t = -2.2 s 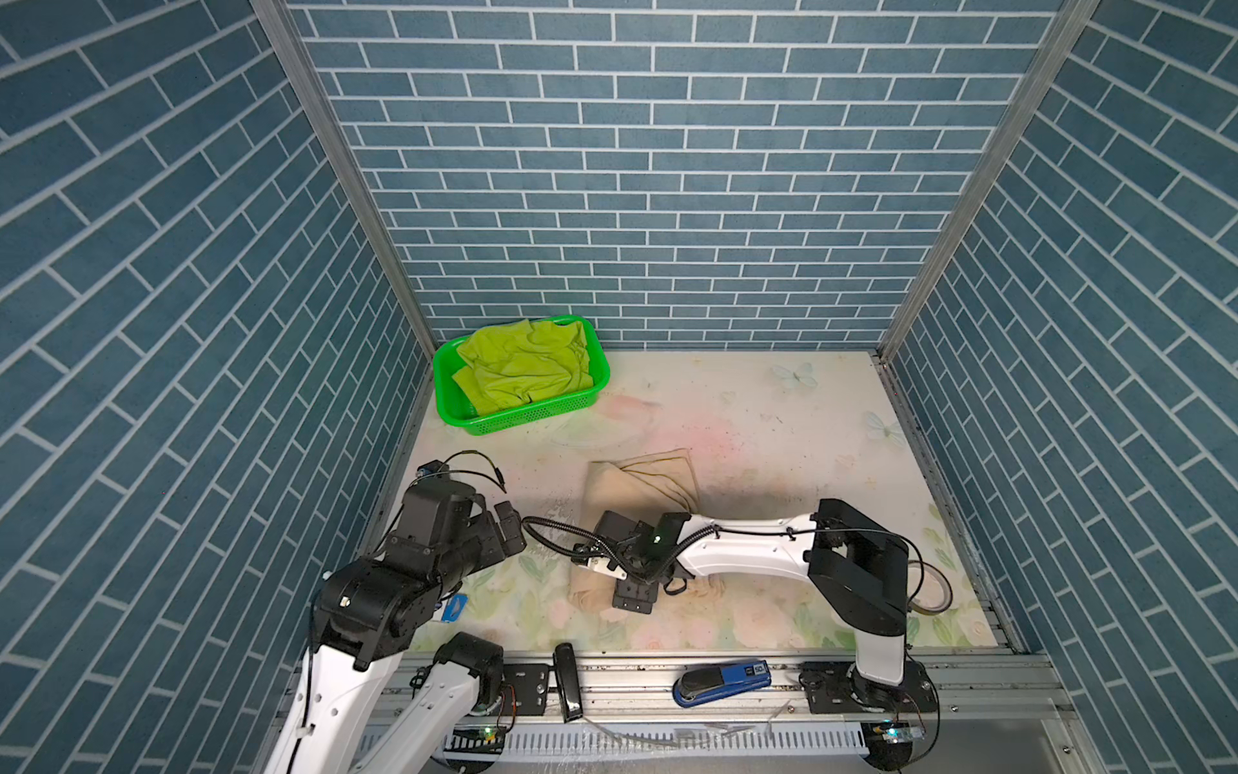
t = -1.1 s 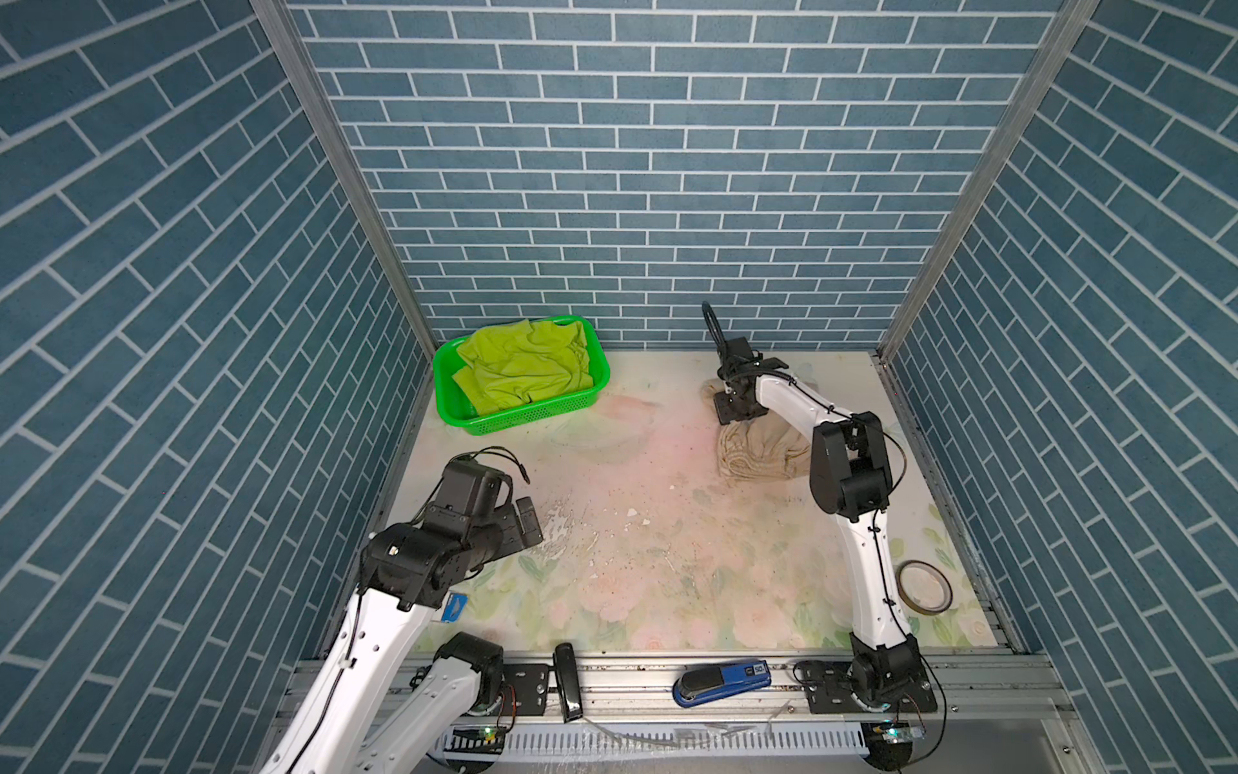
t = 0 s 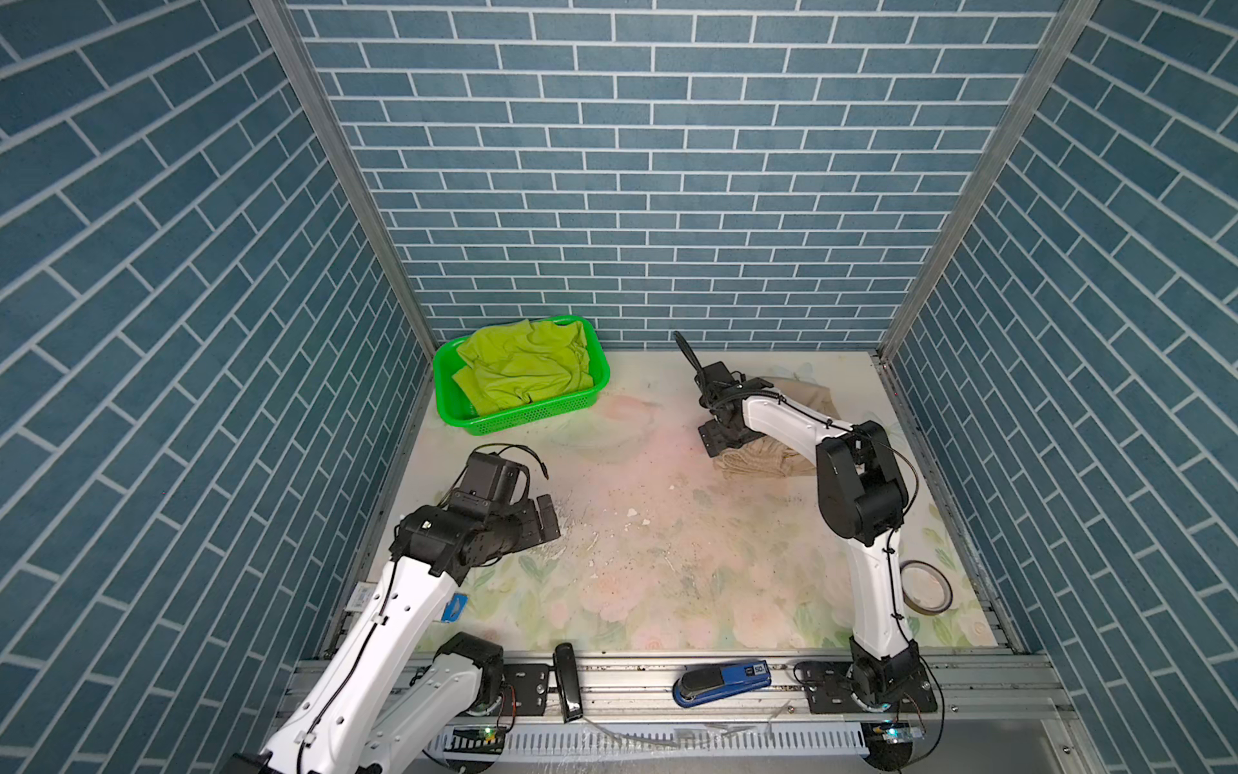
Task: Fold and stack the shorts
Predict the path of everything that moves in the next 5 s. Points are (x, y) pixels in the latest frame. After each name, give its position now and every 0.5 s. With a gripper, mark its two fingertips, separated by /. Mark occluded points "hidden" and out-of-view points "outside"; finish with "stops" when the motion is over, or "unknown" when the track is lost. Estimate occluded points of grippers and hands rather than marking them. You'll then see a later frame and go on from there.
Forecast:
beige shorts: (776, 428) (797, 420) (833, 404) stops
lime green shorts: (524, 366) (524, 366) (524, 366) (524, 366) (524, 366) (524, 366) (526, 366) (528, 366) (577, 355) (646, 422) (674, 476)
robot's left gripper: (503, 537)/(555, 519) (505, 536)/(557, 517) (504, 533)/(556, 516) (497, 471)/(552, 458) (486, 372)/(538, 372) (489, 377)/(533, 377) (513, 385)/(521, 384) (515, 365)/(516, 365) (538, 276)/(539, 276) (637, 353)/(639, 354) (666, 394)/(699, 404)
robot's right gripper: (715, 445)/(752, 430) (753, 445)/(789, 433) (790, 419)/(828, 411) (765, 398)/(806, 392) (716, 423)/(755, 407) (707, 469)/(743, 453) (707, 466)/(744, 452) (705, 465)/(741, 451) (694, 457)/(728, 443) (716, 464)/(752, 447) (743, 512)/(783, 497)

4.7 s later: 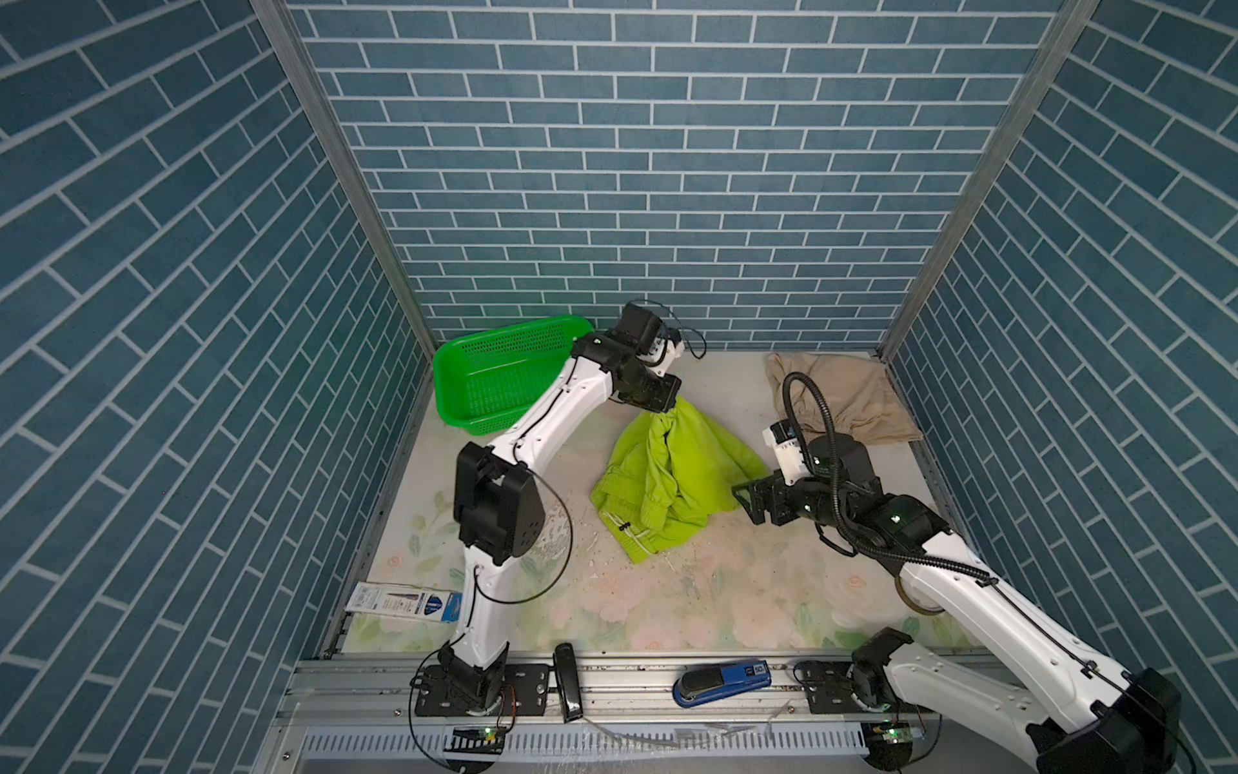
lime green shorts: (673, 478) (675, 474) (677, 471) (677, 470) (677, 470) (680, 474) (683, 474) (686, 471) (686, 469) (681, 453) (679, 436)
robot's left gripper: (673, 402)/(674, 402) (607, 373)/(653, 379) (480, 484)/(527, 460) (485, 505)/(530, 480) (490, 516)/(534, 492) (507, 531)/(547, 505) (591, 525)/(632, 515) (612, 543)/(652, 535) (620, 543)/(647, 534) (635, 524)/(637, 523) (579, 412)/(582, 413)
robot's right gripper: (733, 489)/(772, 475) (718, 541)/(752, 511) (681, 559)/(683, 508) (663, 533)/(657, 486) (654, 500)/(654, 498) (654, 420)/(655, 418) (675, 413)/(676, 412) (683, 416)/(684, 415) (686, 413)/(687, 412) (691, 408)/(692, 407) (735, 365)/(736, 364)

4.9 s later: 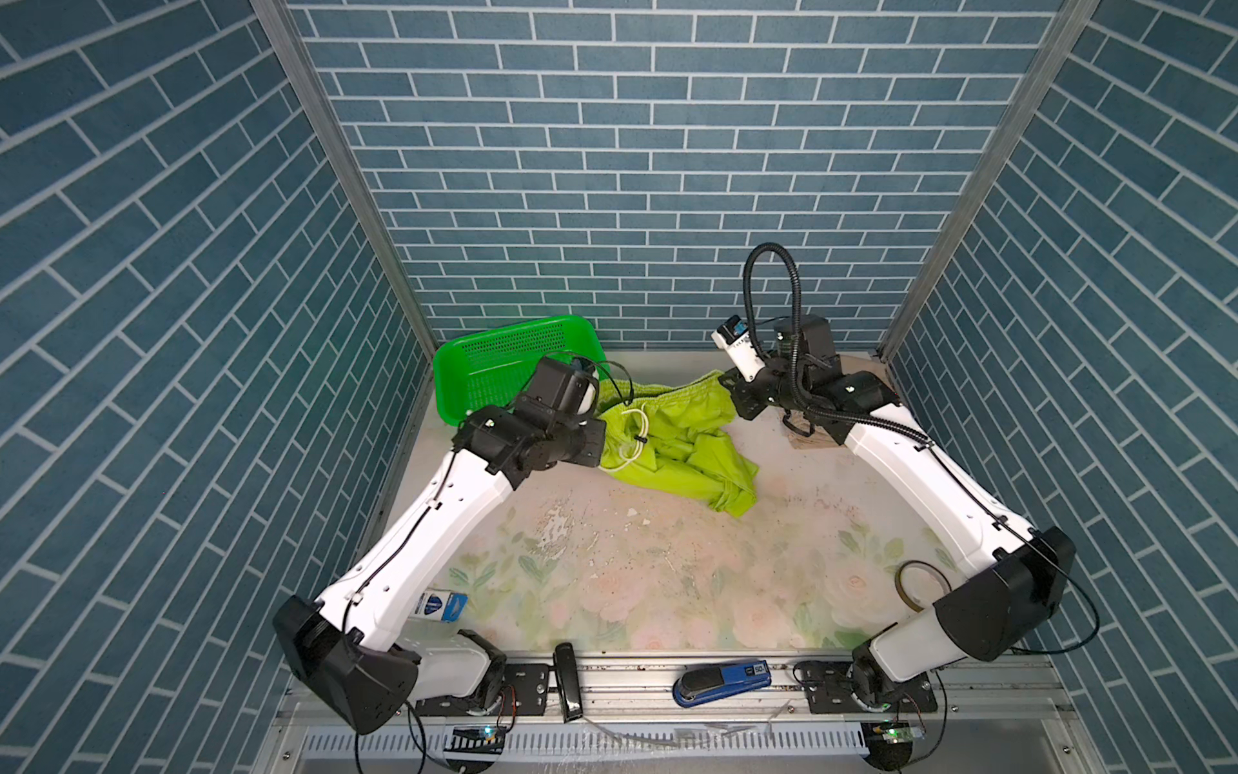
lime green shorts: (677, 441) (685, 422) (669, 421) (664, 435) (677, 478) (679, 472) (677, 459) stops
green plastic basket: (520, 373) (520, 373) (520, 373) (520, 373) (520, 373) (520, 373) (520, 373) (520, 373) (515, 375) (507, 377) (485, 387)
robot's left gripper: (590, 437)/(593, 437) (565, 346)/(569, 348) (538, 350)/(541, 352) (543, 378)/(546, 381) (563, 359)/(566, 361) (589, 367)/(591, 368) (555, 355)/(598, 375) (527, 391)/(567, 416) (509, 394)/(547, 416) (521, 406)/(539, 416) (516, 410)/(534, 415)
robot's right gripper: (721, 379)/(722, 378) (788, 310)/(789, 309) (796, 310)/(798, 309) (815, 343)/(816, 341) (791, 325)/(793, 324) (748, 341)/(749, 340) (724, 331)/(749, 321) (737, 373)/(763, 364) (746, 444)/(770, 436) (741, 448)/(764, 441) (739, 452)/(763, 444)

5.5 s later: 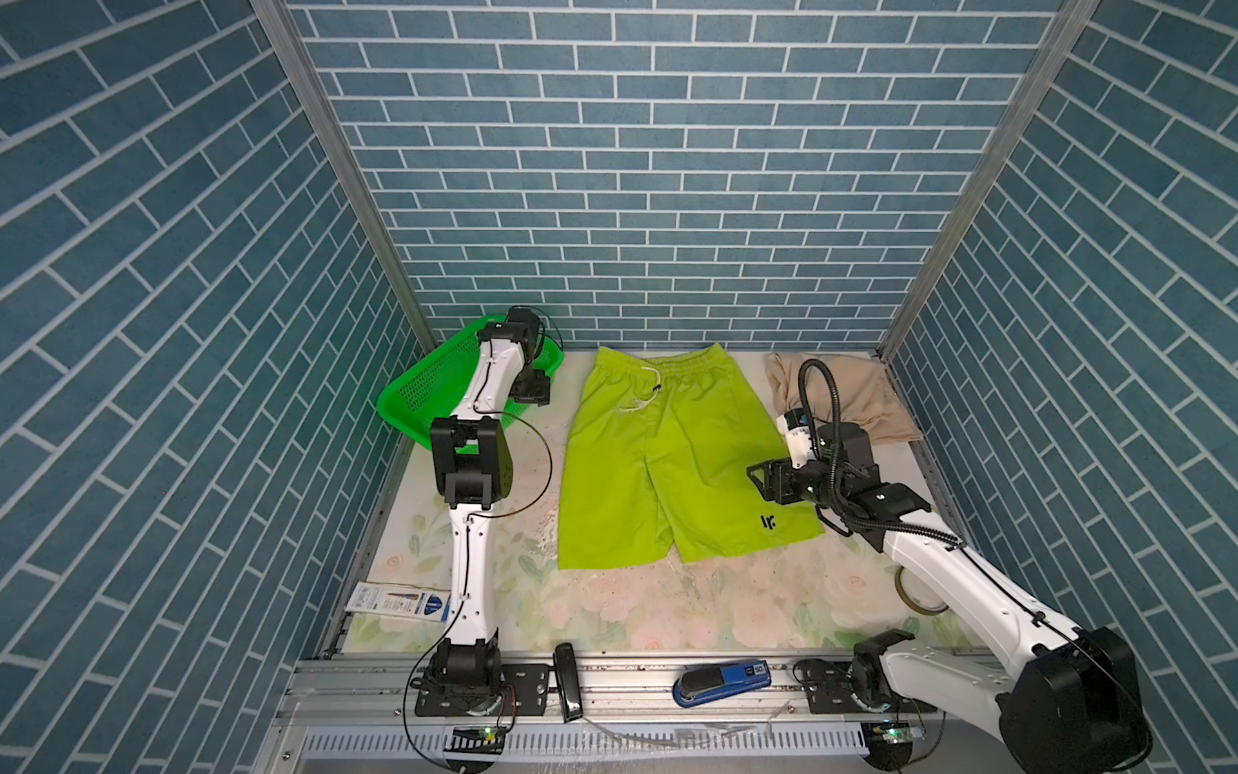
lime green shorts: (677, 461) (677, 461) (677, 461) (677, 461) (678, 456) (678, 455) (683, 456) (704, 457) (719, 466) stops
robot's left gripper: (502, 404)/(539, 404) (516, 390)/(564, 388) (539, 528)/(588, 523) (556, 560)/(595, 554) (614, 569)/(616, 569) (549, 554)/(597, 544) (579, 552)/(587, 550) (692, 576)/(699, 578) (656, 506)/(706, 510) (563, 422)/(608, 419) (582, 413)/(622, 413)
robot's right gripper: (748, 471)/(775, 467) (760, 479)/(791, 478) (804, 492)/(835, 503) (798, 516)/(815, 525) (819, 478)/(819, 478) (823, 471)/(823, 471) (821, 472)/(822, 472) (833, 406)/(834, 406) (826, 405)/(854, 408) (724, 541)/(749, 526) (693, 621)/(715, 595)

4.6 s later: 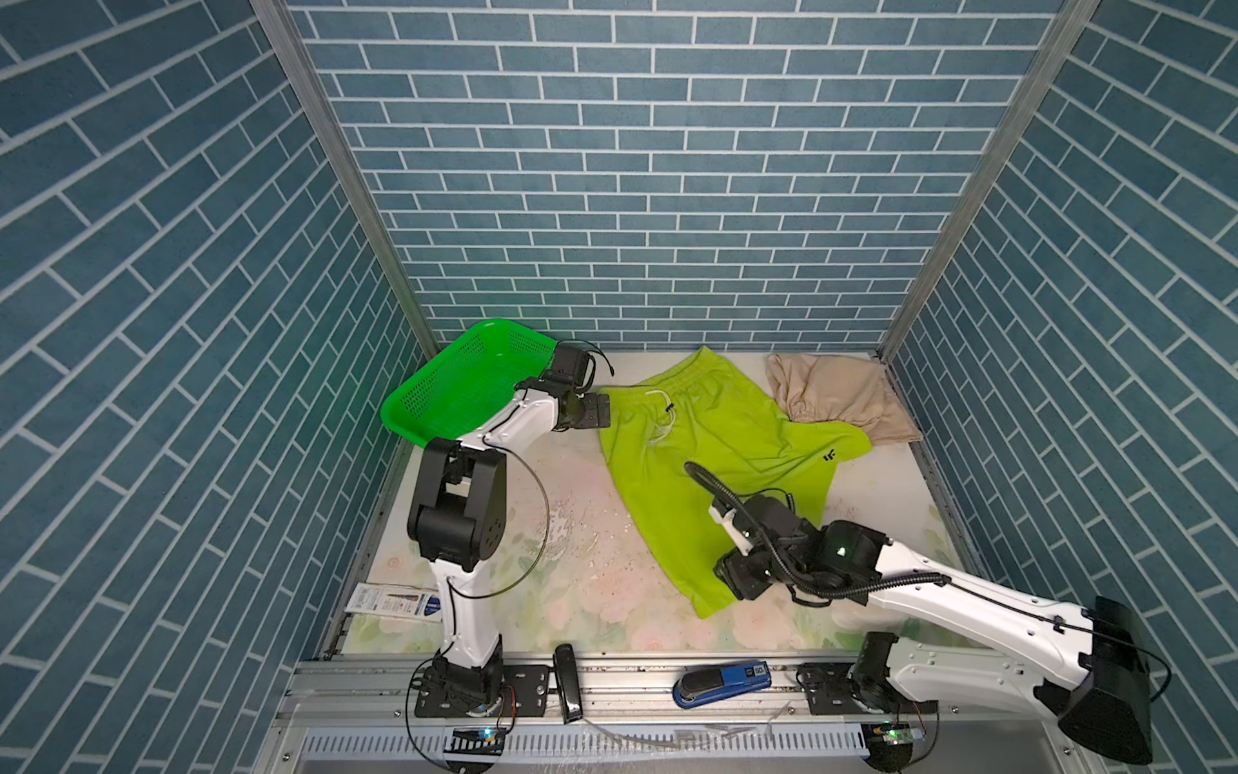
lime green shorts: (722, 468) (722, 468) (718, 469) (704, 475) (674, 479) (651, 485) (643, 494) (645, 488) (650, 480) (653, 472) (654, 467)
robot's left gripper: (562, 417)/(605, 414) (584, 413)/(623, 413) (597, 411)/(607, 412) (582, 403)/(584, 403) (531, 411)/(534, 412) (504, 402)/(507, 403) (496, 416)/(500, 417) (506, 400)/(510, 401) (525, 391)/(528, 392) (557, 377)/(560, 377) (550, 364)/(592, 371)
robot's right gripper: (716, 570)/(741, 551) (694, 619)/(716, 593) (695, 611)/(709, 596) (688, 606)/(689, 605) (685, 618)/(685, 618) (696, 587)/(696, 587) (720, 551)/(720, 550) (762, 502)/(762, 501) (762, 478)/(763, 478) (775, 465)/(775, 465) (758, 463)/(775, 461)

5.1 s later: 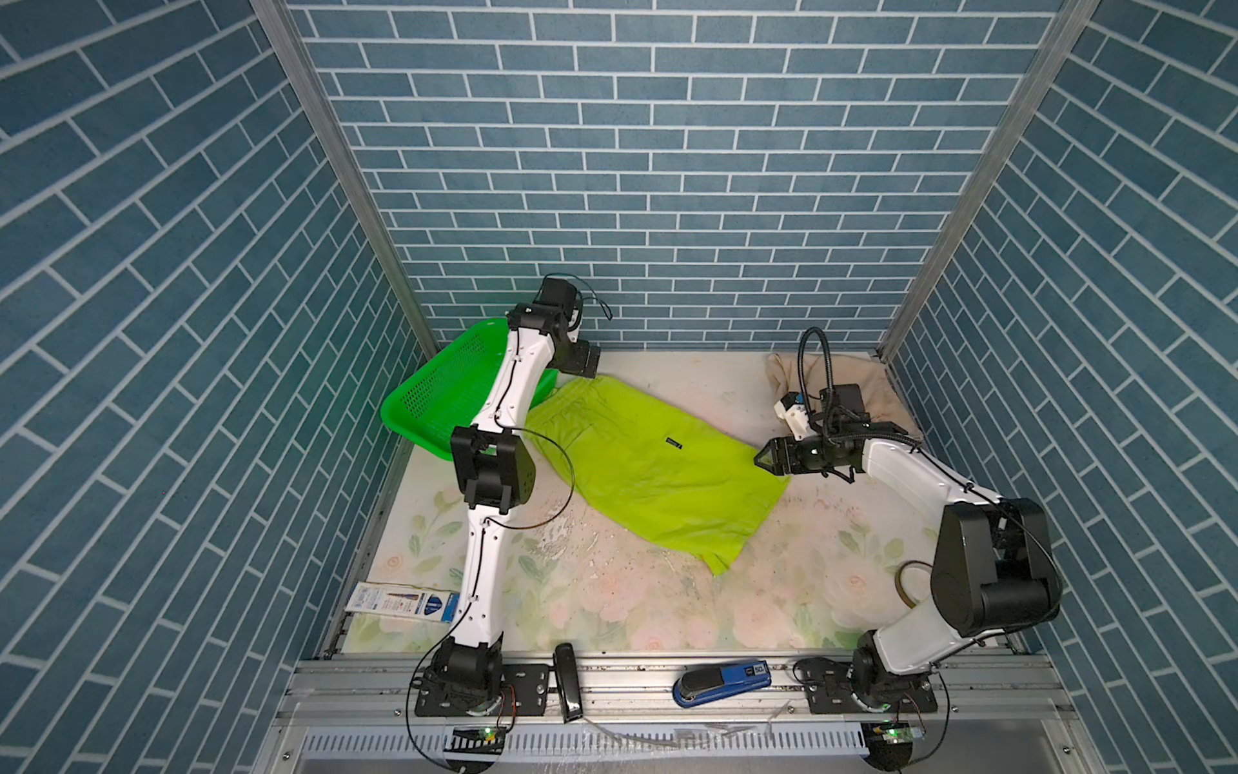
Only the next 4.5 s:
lime green shorts: (654, 466) (654, 466) (654, 466) (654, 466) (675, 486) (683, 491) (683, 493) (684, 496) stops
robot's left gripper: (550, 362)/(592, 369) (526, 400)/(575, 399) (522, 471)/(570, 463) (519, 478)/(566, 469) (511, 482)/(560, 472) (532, 474)/(575, 461) (560, 422)/(601, 419) (569, 444)/(609, 446) (550, 447)/(591, 450) (553, 417)/(595, 419)
robot's right gripper: (755, 461)/(778, 460) (732, 517)/(762, 511) (718, 591)/(751, 577) (713, 570)/(724, 565) (760, 592)/(761, 592) (775, 575)/(803, 578) (766, 587)/(790, 590) (767, 583)/(768, 583) (768, 619)/(799, 624) (772, 549)/(813, 559)

